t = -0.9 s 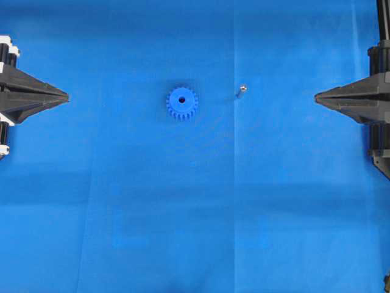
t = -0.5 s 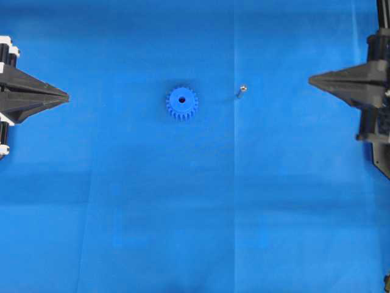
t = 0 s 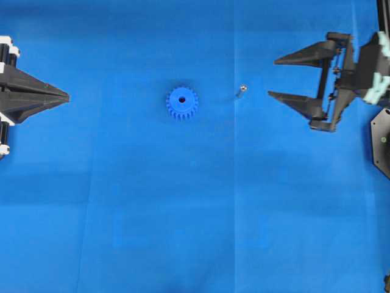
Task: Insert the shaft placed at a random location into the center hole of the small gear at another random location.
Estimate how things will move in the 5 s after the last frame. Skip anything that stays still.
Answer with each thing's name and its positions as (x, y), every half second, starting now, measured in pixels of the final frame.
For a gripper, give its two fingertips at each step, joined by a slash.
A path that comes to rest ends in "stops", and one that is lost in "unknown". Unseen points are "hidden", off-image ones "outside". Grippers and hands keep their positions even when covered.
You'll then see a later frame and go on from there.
small metal shaft: (242, 92) (242, 92) (242, 92) (241, 93) (236, 89) (231, 85) (218, 84) (180, 87) (177, 92) (177, 93) (176, 88)
robot's right gripper: (266, 94)/(274, 59) (238, 94)/(247, 67) (234, 98)/(243, 75) (236, 92)/(237, 88) (235, 91)/(236, 87) (239, 78)/(240, 74) (209, 83)/(211, 79) (171, 86)/(172, 82) (170, 91)/(171, 87) (170, 94)/(171, 90) (169, 87)/(170, 82)

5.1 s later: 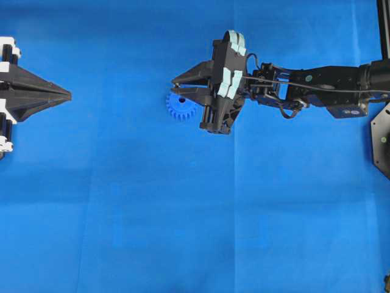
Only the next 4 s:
small metal shaft: (176, 87) (178, 93) (180, 96) (181, 98) stops
robot's right gripper: (169, 86)/(170, 82) (170, 93)/(171, 89) (171, 96)/(172, 92) (174, 99)/(175, 95) (174, 101)/(175, 97) (169, 116)/(180, 82) (168, 110)/(178, 75) (171, 104)/(180, 66) (206, 107)/(215, 68)

